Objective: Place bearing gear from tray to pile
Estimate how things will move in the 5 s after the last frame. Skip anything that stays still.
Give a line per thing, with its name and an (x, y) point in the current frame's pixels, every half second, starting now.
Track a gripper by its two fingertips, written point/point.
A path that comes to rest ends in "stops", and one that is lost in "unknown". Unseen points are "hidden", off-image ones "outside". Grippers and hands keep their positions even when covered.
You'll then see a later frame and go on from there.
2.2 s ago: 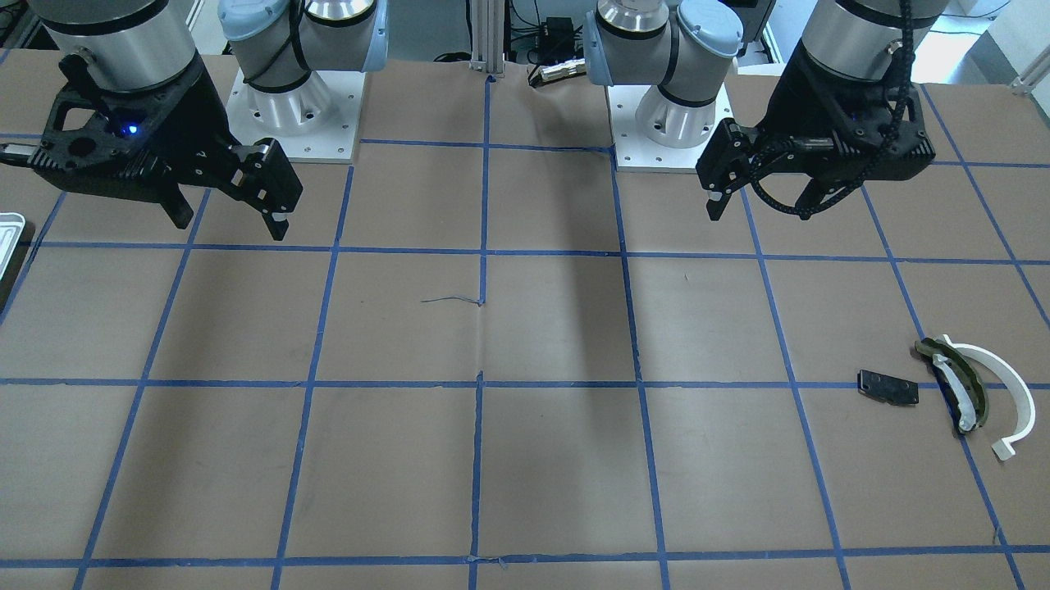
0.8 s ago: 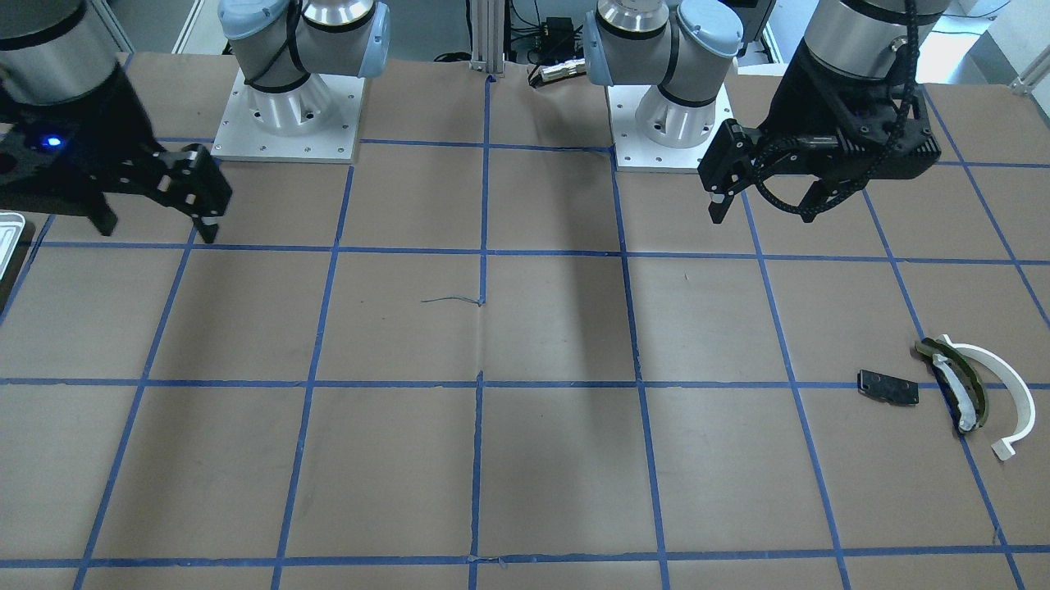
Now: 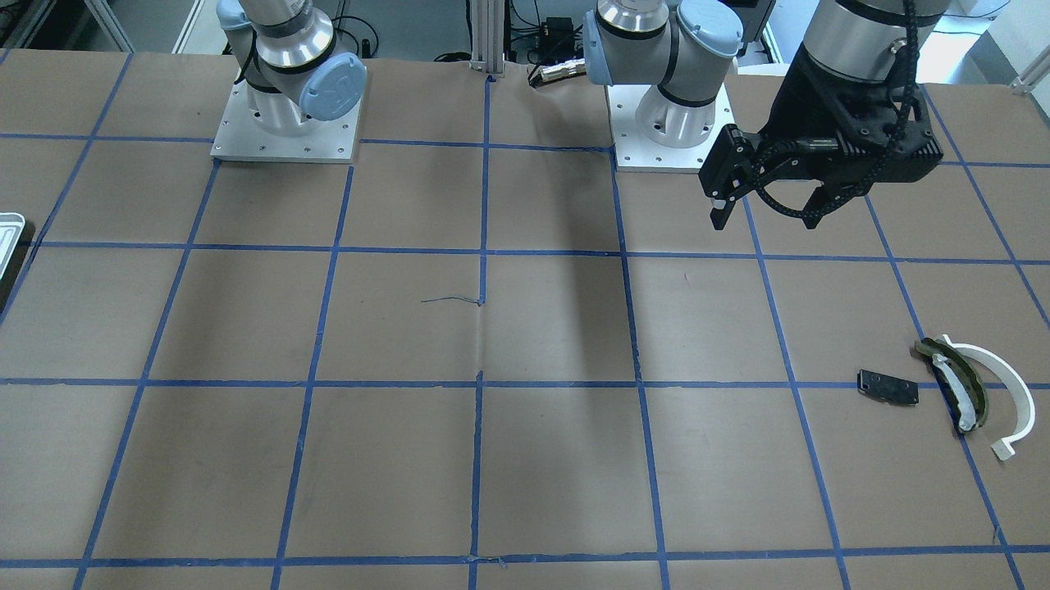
robot's right gripper: outside outside outside outside outside outside outside (13, 220)/outside (214, 225)/(193, 223) (414, 293)/(395, 294) (487, 329)/(472, 331)

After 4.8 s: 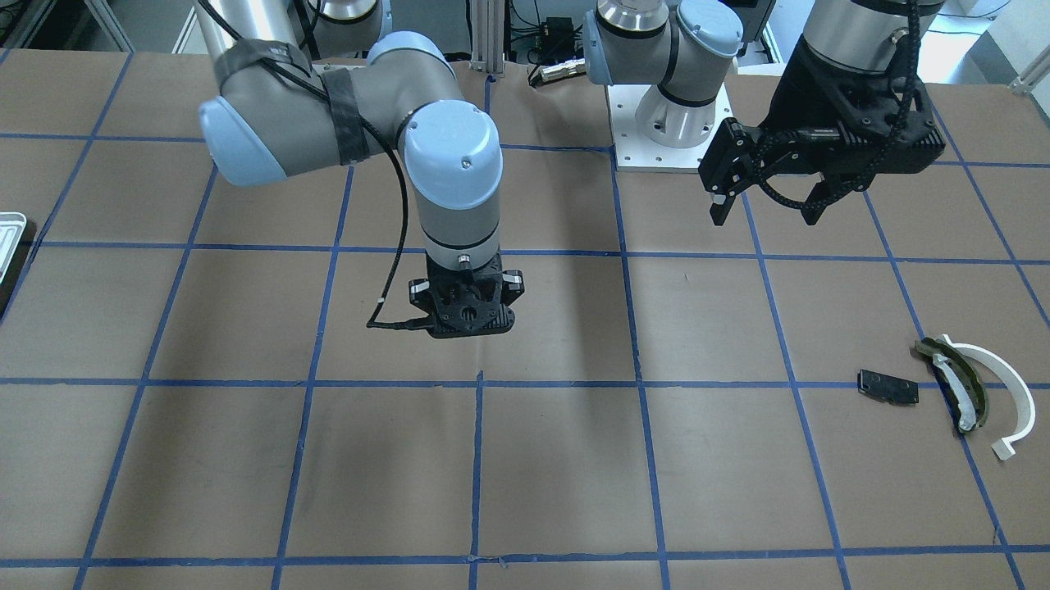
robot's left gripper: (802, 222)/(719, 222) (801, 221)/(717, 221) (800, 221)/(717, 221) (773, 230)/(694, 228) (610, 303)/(540, 295) (528, 336)/(469, 332) (523, 335)/(466, 333) (522, 337)/(466, 336) (518, 338)/(473, 338) (510, 345)/(489, 345) (529, 344)/(514, 344)
robot's right gripper: (476, 319)/(460, 320) (490, 336)/(474, 339) (495, 335)/(451, 344) (388, 299)/(312, 312) (190, 261)/(100, 282) (4, 233)/outside outside outside outside outside outside

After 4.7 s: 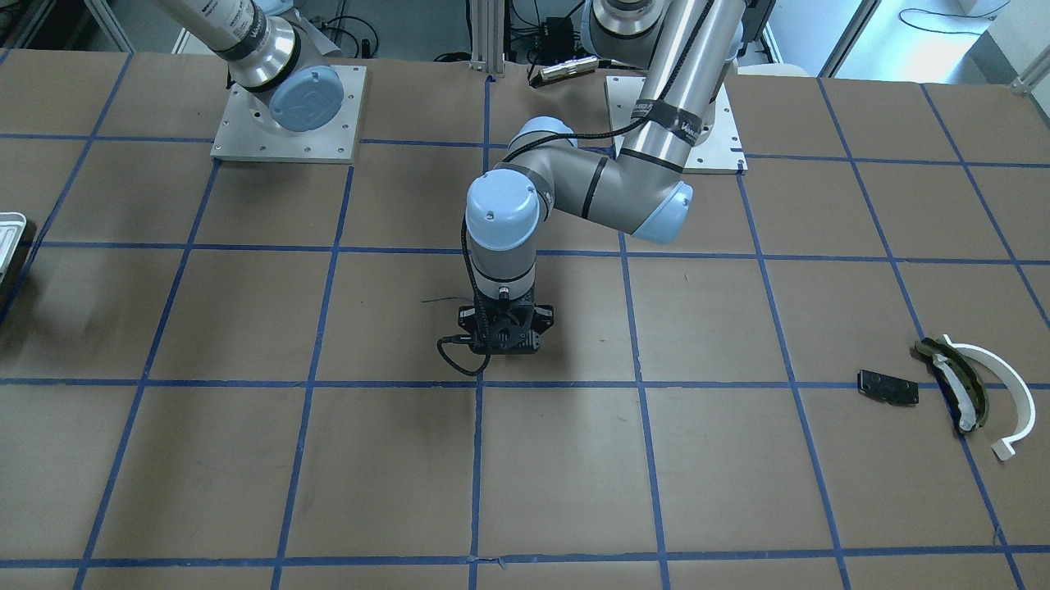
robot's left gripper: (514, 348)/(500, 348) (541, 343)/(526, 343) (690, 346)/(675, 346) (856, 325)/(842, 324) (873, 330)/(858, 329) (890, 337)/(861, 336) (867, 343)/(836, 343) (809, 347)/(773, 351) (748, 338)/(692, 347) (712, 331)/(658, 340) (678, 332)/(625, 343)
robot's right gripper: outside outside (2, 257)/outside outside outside outside (28, 299)/(13, 312) (248, 327)/(233, 339) (405, 342)/(391, 350) (476, 365)/(462, 372) (488, 369)/(463, 383)

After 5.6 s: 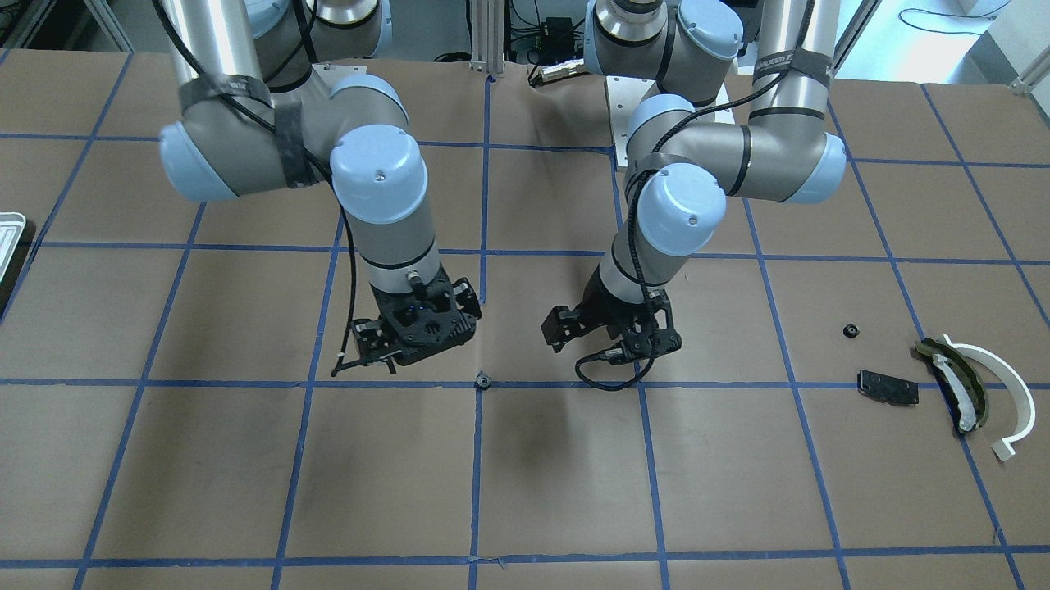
small black bearing gear: (482, 382) hidden hidden hidden hidden hidden hidden hidden hidden hidden (835, 334)
robot's left gripper: (608, 336)/(557, 347) (543, 358)/(490, 371) (508, 375)/(456, 388) (498, 381)/(470, 387) (505, 377)/(487, 382) (642, 361)/(622, 364) (788, 350)/(769, 350) (835, 343)/(817, 342) (836, 337)/(819, 337) (841, 333)/(824, 332) (868, 331)/(821, 330)
robot's right gripper: (455, 339)/(393, 365) (353, 257)/(272, 274) (320, 228)/(229, 233) stops

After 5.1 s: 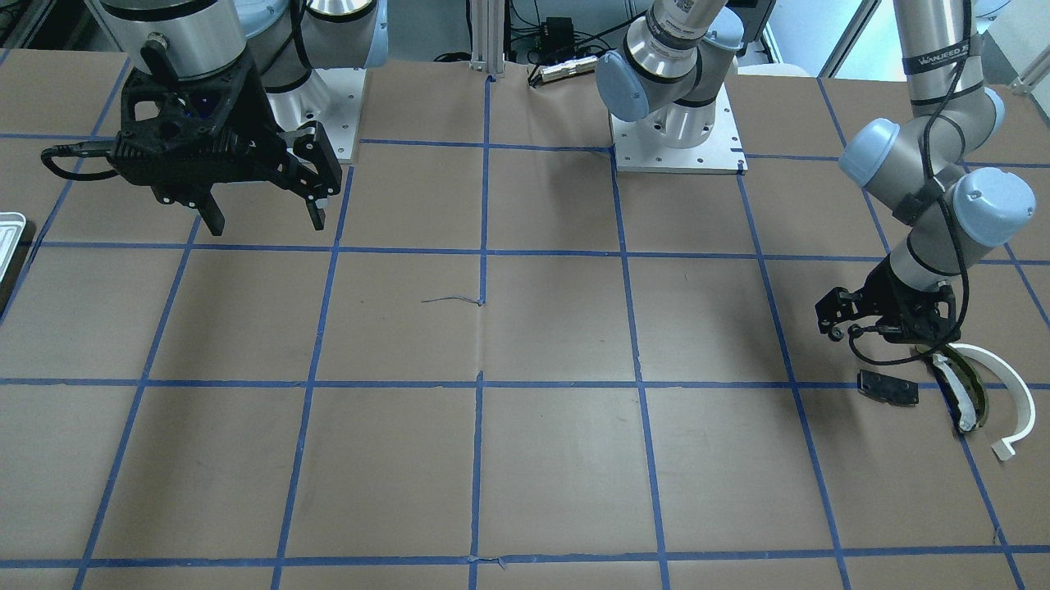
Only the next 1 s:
robot's left gripper: (872, 331)/(821, 330) (848, 313)/(784, 317) (764, 218)/(685, 224)

